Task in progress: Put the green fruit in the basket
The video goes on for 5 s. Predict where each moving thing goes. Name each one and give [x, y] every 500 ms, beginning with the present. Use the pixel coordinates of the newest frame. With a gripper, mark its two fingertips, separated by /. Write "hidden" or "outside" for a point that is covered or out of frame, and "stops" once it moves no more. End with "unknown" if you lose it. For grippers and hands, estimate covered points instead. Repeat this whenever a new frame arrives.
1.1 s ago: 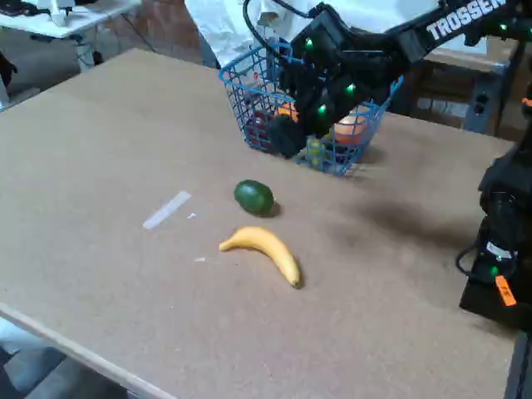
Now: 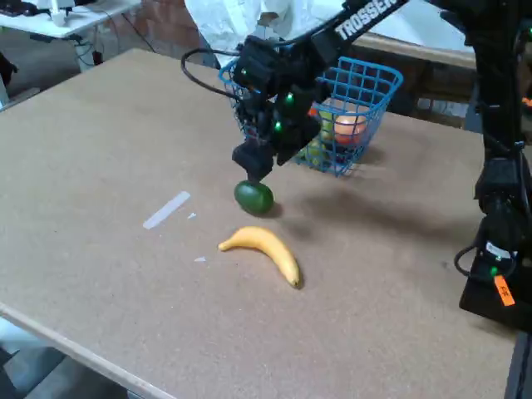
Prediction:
green avocado: [254, 197] [254, 197] [254, 197] [254, 197] [254, 197] [255, 197] [256, 195] [258, 193] [255, 189] [244, 178] [244, 107]
gripper: [252, 185]/[278, 166] [241, 187]/[267, 167] [240, 197]/[265, 177] [237, 202]/[262, 183] [237, 207]/[261, 187] [240, 205]/[264, 184] [240, 203]/[264, 181] [243, 200]/[261, 183] [245, 196]/[257, 186] [227, 183]/[239, 172] [216, 104]/[229, 93]

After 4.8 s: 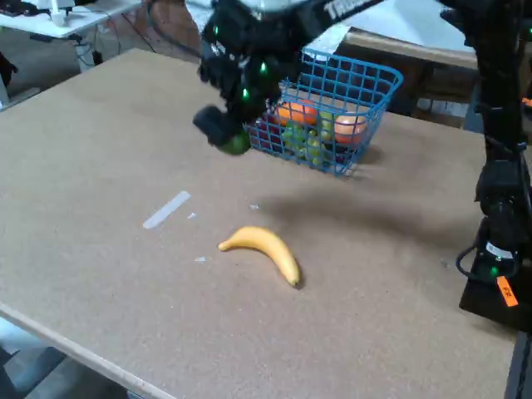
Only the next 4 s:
green avocado: [232, 139] [262, 59] [320, 30] [328, 48] [321, 80] [314, 98] [320, 120] stops
gripper: [214, 142]/[226, 132] [244, 57]/[259, 47] [304, 30]/[320, 23] [314, 49]/[330, 44] [307, 82]/[322, 77] [299, 75]/[325, 68] [295, 73]/[327, 64] [295, 68]/[327, 60] [295, 68]/[327, 60]

